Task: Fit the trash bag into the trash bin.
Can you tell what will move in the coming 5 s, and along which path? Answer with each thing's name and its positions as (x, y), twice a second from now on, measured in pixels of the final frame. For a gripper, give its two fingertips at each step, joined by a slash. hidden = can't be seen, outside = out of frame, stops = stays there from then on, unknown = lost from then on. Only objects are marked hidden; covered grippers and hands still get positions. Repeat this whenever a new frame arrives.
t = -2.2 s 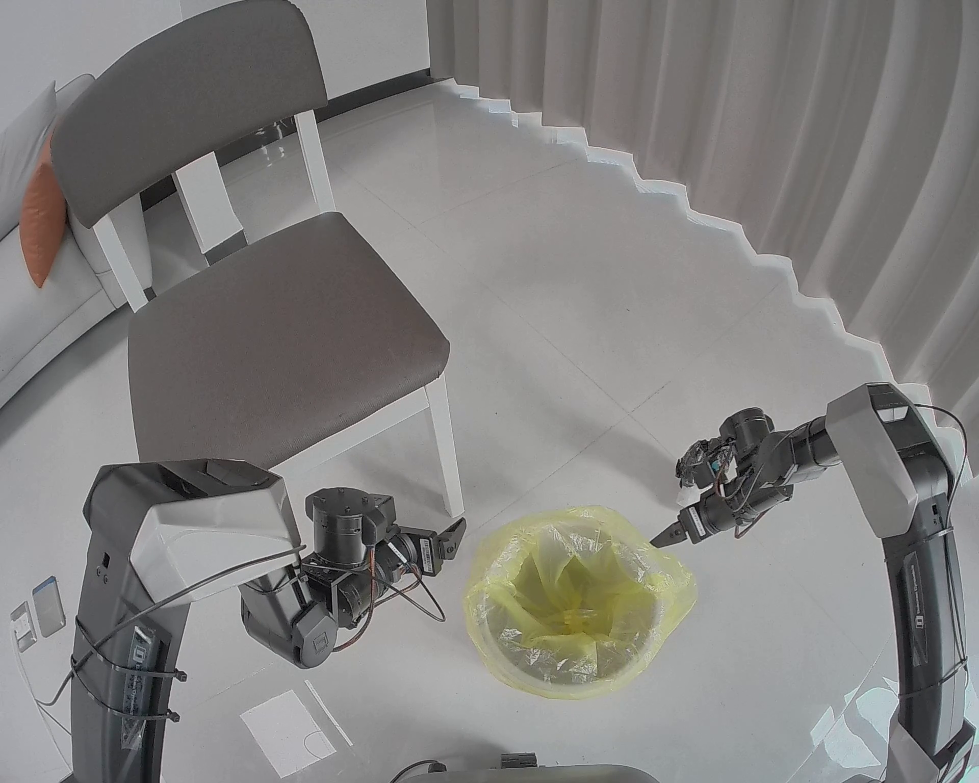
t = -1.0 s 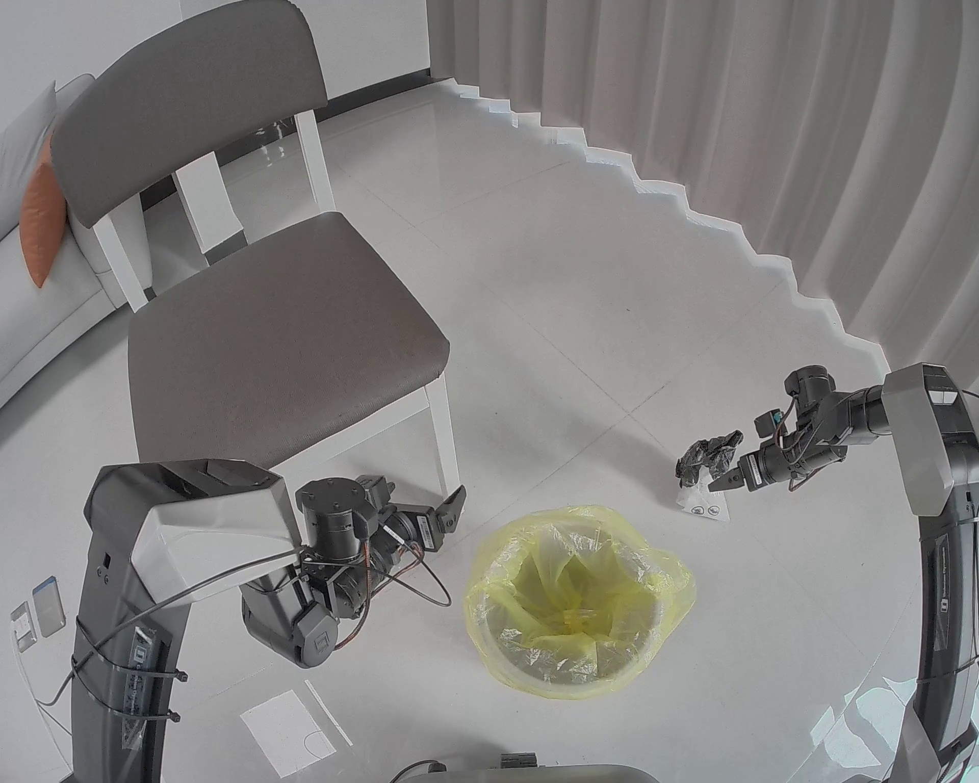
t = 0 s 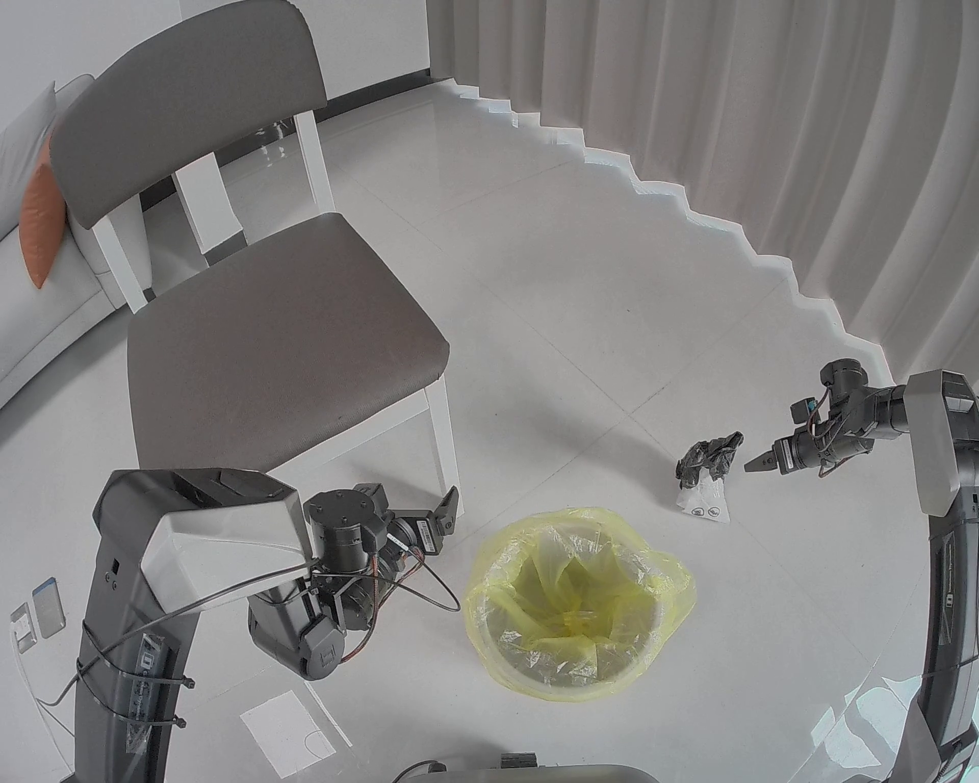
crumpled black plastic bag with white label: (705, 474) (709, 494) (713, 510) (713, 513) (714, 517) (714, 520) (718, 503) (728, 427) (689, 397) (649, 492) (628, 594)
trash bin lined with yellow bag: (574, 606) (574, 633) (575, 655) (575, 660) (577, 665) stops
robot's left gripper: (386, 495)/(455, 495) (394, 492)/(465, 493) (385, 494)/(455, 494) (385, 497)/(455, 497) (387, 503)/(457, 504) (392, 513)/(462, 517) (391, 506)/(461, 509) (391, 508)/(463, 515) (381, 537)/(454, 550) (365, 546)/(438, 558) (362, 531)/(435, 542)
robot's right gripper: (748, 468)/(786, 458) (748, 482)/(785, 473) (724, 537)/(760, 528) (725, 521)/(761, 507) (717, 497)/(753, 480) (711, 511)/(747, 494) (733, 498)/(735, 497) (750, 396)/(752, 394) (709, 362)/(711, 361) (675, 479)/(678, 476) (655, 611)/(657, 607)

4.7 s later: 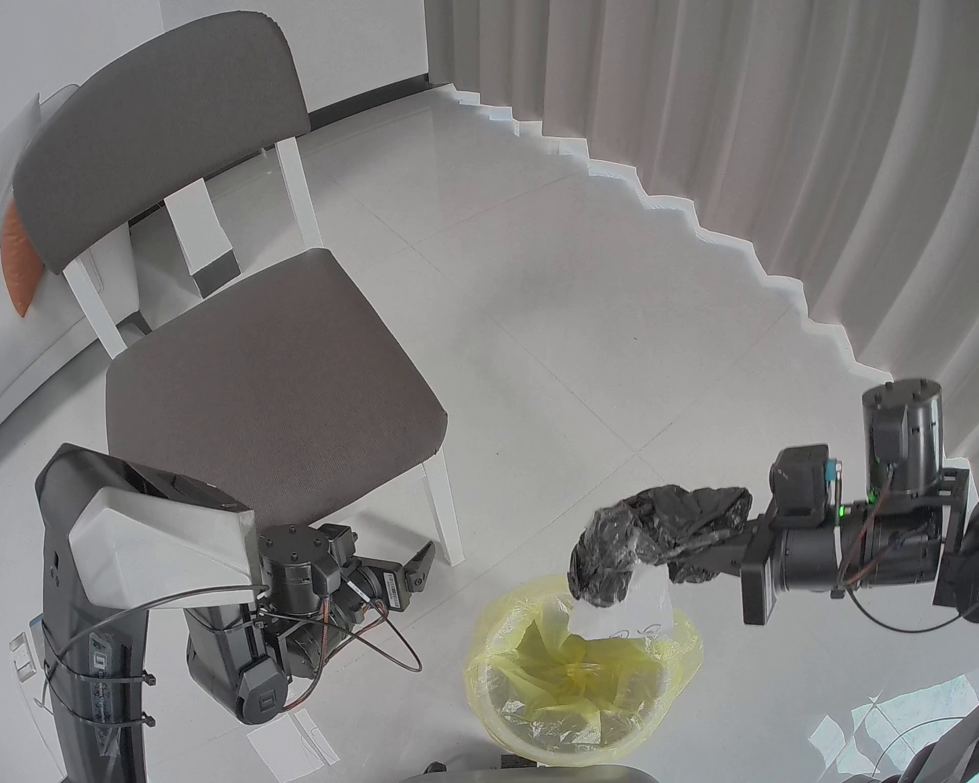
crumpled black plastic bag with white label: (642, 552) (618, 622) (606, 607) (595, 592) (585, 584) (579, 604) (577, 619) (577, 620) (573, 611) stops
trash bin lined with yellow bag: (578, 668) (578, 668) (577, 651) (575, 634) (574, 621) (574, 621) (574, 621) (577, 618) (587, 611) (586, 614) (583, 619)
robot's left gripper: (359, 540)/(432, 551) (368, 527)/(441, 541) (359, 501)/(433, 510) (342, 485)/(415, 488) (338, 482)/(410, 480) (326, 467)/(395, 461) (313, 469)/(380, 462) stops
robot's right gripper: (670, 545)/(673, 541) (643, 619)/(645, 615) (635, 618)/(638, 614) (620, 586)/(622, 583) (600, 577)/(603, 574) (593, 598)/(595, 596) (589, 616)/(591, 614) (598, 614)/(600, 612) (576, 629)/(615, 592) (574, 616)/(614, 576) (594, 553)/(638, 515)

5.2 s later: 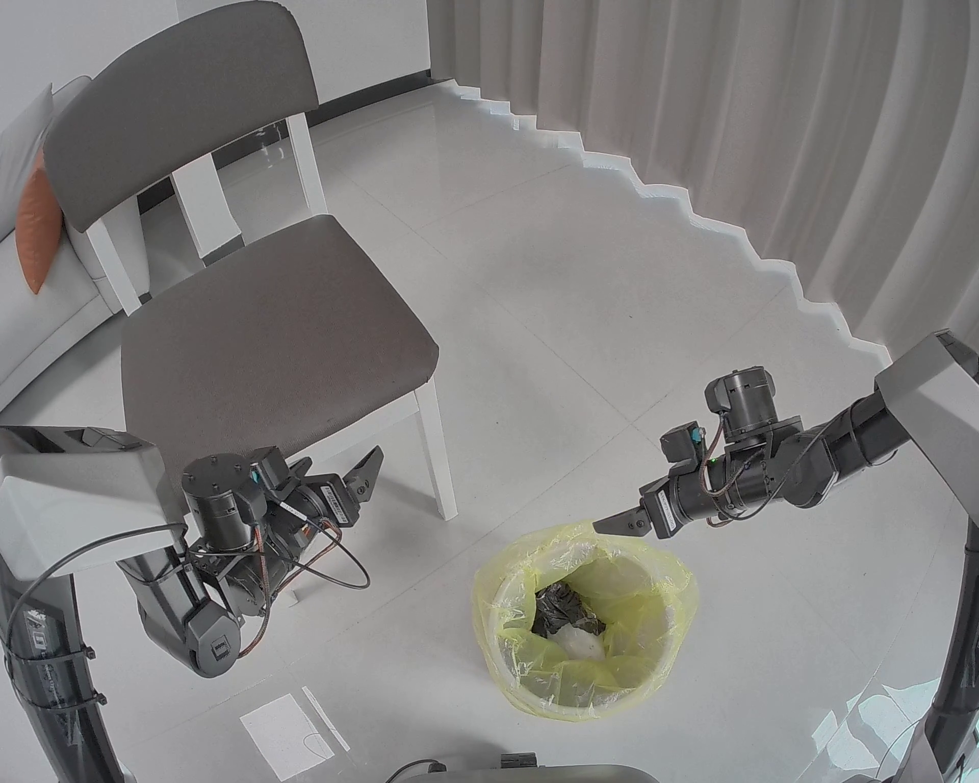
robot's left gripper: (312, 464)/(380, 457) (308, 467)/(374, 459) (293, 476)/(357, 465) (285, 476)/(348, 465) (282, 472)/(345, 461) (279, 466)/(343, 454) (280, 466)/(344, 455) (287, 473)/(352, 463) (301, 469)/(370, 461) (274, 442)/(345, 441) (190, 448)/(257, 455)
robot's right gripper: (596, 524)/(641, 492) (587, 543)/(631, 517) (569, 544)/(613, 521) (567, 545)/(610, 526) (565, 539)/(609, 517) (572, 520)/(614, 499) (568, 532)/(610, 511) (581, 529)/(621, 506) (624, 484)/(667, 461) (707, 401)/(755, 380) (824, 350)/(869, 335)

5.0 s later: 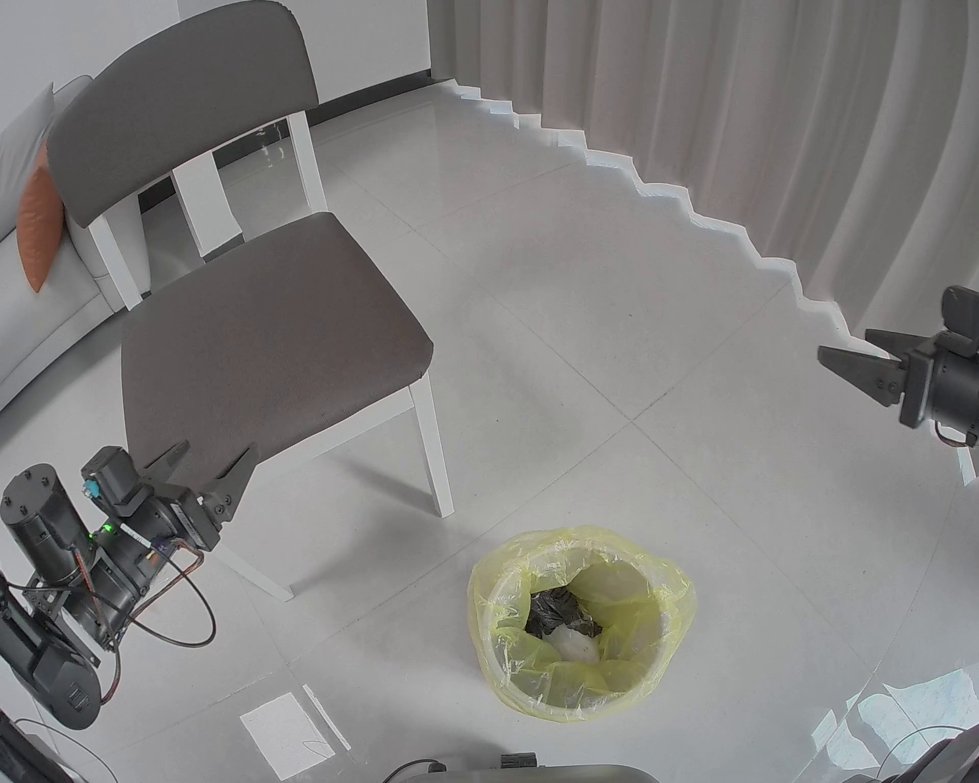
robot's left gripper: (190, 448)/(257, 455) (135, 473)/(202, 487) (89, 569)/(151, 604) (40, 619)/(99, 677) (61, 643)/(129, 696) (60, 656)/(129, 694) (63, 659)/(134, 698) stops
robot's right gripper: (824, 350)/(869, 335) (974, 406)/outside outside (951, 680)/outside (906, 683)/(963, 619) (930, 649)/outside (909, 675)/(963, 623) (926, 658)/outside (915, 672)/(964, 620) (935, 646)/(978, 613) unknown

